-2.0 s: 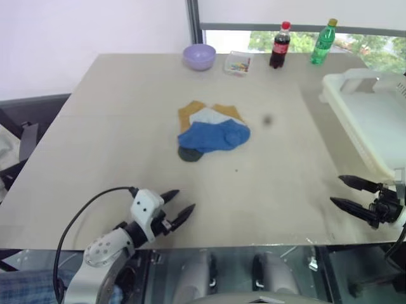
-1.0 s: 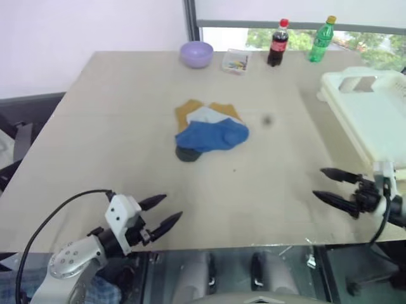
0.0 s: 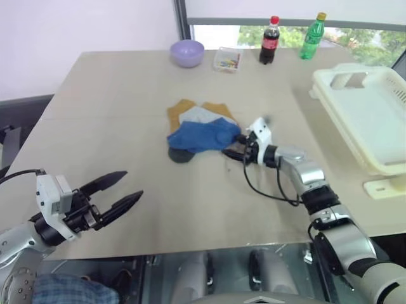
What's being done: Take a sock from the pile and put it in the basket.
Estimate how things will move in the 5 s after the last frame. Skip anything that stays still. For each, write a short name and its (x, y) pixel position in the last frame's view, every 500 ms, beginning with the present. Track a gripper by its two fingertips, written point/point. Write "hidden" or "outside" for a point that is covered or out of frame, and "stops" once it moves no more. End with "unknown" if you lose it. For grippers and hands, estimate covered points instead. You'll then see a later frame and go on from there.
blue sock: (204, 136) (201, 137) (214, 142) (266, 161) (300, 153) (267, 165) (295, 165) (277, 159) (256, 164) (256, 163) (258, 168)
blue sock: (209, 134) (206, 135) (208, 135) (212, 135) (209, 135) (215, 134) (214, 134) (218, 134) (212, 134) stops
white plastic basket: (371, 116) (367, 114) (369, 115) (376, 112) (378, 102) (362, 123) (374, 115) (379, 116) (373, 112) (369, 111) (373, 112)
left gripper: (128, 172)/(143, 191) (122, 173)/(138, 192) (130, 173)/(144, 192) (158, 170)/(169, 190) (177, 165)/(186, 186) (176, 169)/(185, 190) (176, 165)/(185, 186) (178, 167)/(187, 188) (178, 169)/(188, 189) stops
right gripper: (235, 137)/(221, 151) (226, 140)/(222, 144) (242, 145)/(239, 148) (298, 159)/(295, 161) (320, 136)/(318, 139) (277, 165)/(275, 168) (318, 164)/(315, 166) (282, 152)/(280, 155) (239, 163)/(237, 166) (283, 155)/(273, 161) (289, 166)/(286, 168)

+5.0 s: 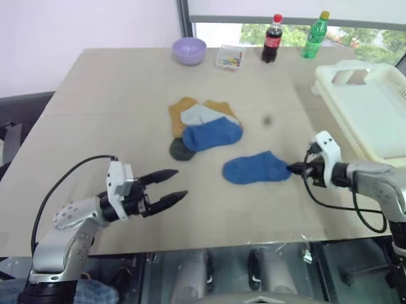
blue sock: (258, 168) (265, 172) (265, 172) (264, 172) (264, 172) (265, 172) stops
blue sock: (212, 134) (211, 134) (212, 134) (210, 134) (210, 134) (220, 135) (238, 139) (255, 143) (262, 144) (263, 140) (268, 171)
left gripper: (179, 171)/(188, 191) (182, 170)/(191, 190) (181, 170)/(190, 190) (164, 155)/(178, 174) (159, 154)/(174, 173) (168, 152)/(183, 168) (193, 149)/(206, 160) (217, 145)/(229, 152) (231, 145)/(233, 147) (230, 139)/(231, 141) (237, 175)/(239, 177)
right gripper: (289, 166)/(286, 168) (298, 168)/(294, 170) (259, 135)/(248, 141) (235, 133)/(233, 136) (237, 131)/(235, 133) (248, 132)/(246, 135) (266, 138)/(263, 141) (283, 144)/(281, 147) (291, 146)/(289, 149) (294, 141)/(292, 143) (300, 167)/(298, 169)

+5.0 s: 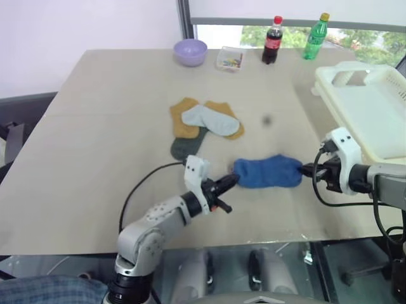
left gripper: (237, 175)/(239, 177) (239, 172)/(240, 175) (240, 173)/(242, 175) (241, 173)/(243, 175) (240, 168)/(242, 170) (241, 170)/(243, 173) (242, 172)/(244, 175) (242, 174)/(244, 177) (243, 175)/(246, 177) (241, 169)/(246, 172) (229, 152)/(237, 154)
right gripper: (300, 167)/(298, 169) (302, 167)/(299, 168) (304, 165)/(301, 167) (306, 171)/(303, 173) (307, 166)/(304, 168) (300, 165)/(296, 171) (292, 164)/(286, 174) (284, 163)/(275, 178) (274, 166)/(273, 183) stops

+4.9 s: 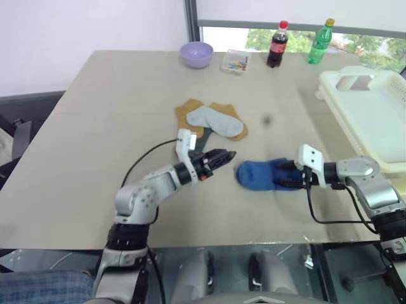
left gripper: (228, 151)/(236, 153) (234, 156)/(241, 160) (239, 157)/(249, 165) (249, 170)/(256, 175) (254, 196)/(258, 199) (256, 189)/(260, 193) (256, 162)/(261, 164) (253, 179)/(257, 182) (256, 168)/(260, 170) (261, 176)/(265, 178) (263, 179)/(268, 183)

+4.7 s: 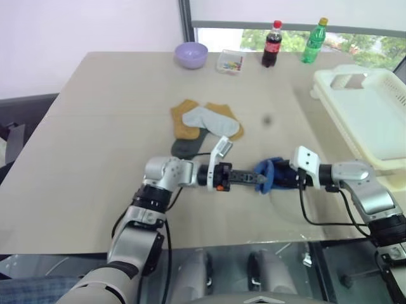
blue sock: (278, 175) (275, 175) (271, 175) (271, 175) (279, 172) (283, 172) (286, 173) (290, 172) (292, 172) (294, 175) (296, 176)
blue sock: (279, 174) (276, 174) (272, 174) (272, 174) (279, 170) (283, 171) (286, 171) (290, 170) (292, 171) (294, 174) (296, 175)
left gripper: (263, 177)/(267, 180) (263, 180)/(268, 185) (263, 184)/(269, 190) (257, 181)/(262, 186) (265, 168)/(270, 170) (272, 167)/(277, 169) (276, 166)/(281, 168) (281, 165)/(286, 167) (287, 168)/(291, 170) (294, 167)/(298, 170) (301, 170)/(305, 173)
right gripper: (271, 165)/(269, 181) (273, 165)/(270, 181) (275, 165)/(271, 181) (274, 165)/(271, 181) (275, 165)/(271, 181) (281, 166)/(277, 182) (298, 161)/(291, 179) (315, 157)/(303, 181) (309, 158)/(297, 181) (310, 163)/(297, 186) (317, 163)/(302, 183)

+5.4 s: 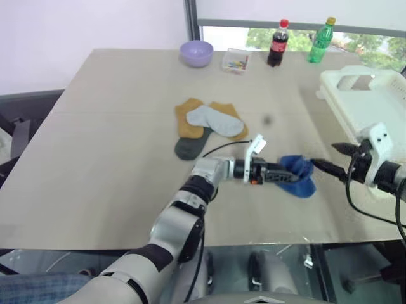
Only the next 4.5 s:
blue sock: (296, 177) (298, 178) (298, 178) (295, 175) (294, 165) (329, 146) (365, 126) (386, 118) (388, 121) (390, 122)
blue sock: (297, 176) (299, 177) (299, 177) (296, 174) (294, 165) (330, 145) (365, 126) (386, 118) (388, 121) (390, 122)
left gripper: (295, 173)/(300, 179) (294, 170)/(301, 181) (292, 170)/(299, 181) (284, 166)/(292, 181) (262, 149)/(272, 174) (277, 132)/(292, 157) (292, 116)/(312, 141) (300, 106)/(323, 132) (285, 119)/(305, 144) (241, 140)/(261, 161)
right gripper: (331, 145)/(310, 160) (318, 161)/(298, 169) (304, 178)/(296, 181) (299, 174)/(294, 176) (299, 166)/(295, 168) (335, 147)/(331, 149) (370, 128)/(367, 130) (393, 116)/(390, 120) (389, 117)/(384, 123) (333, 132)/(317, 139)

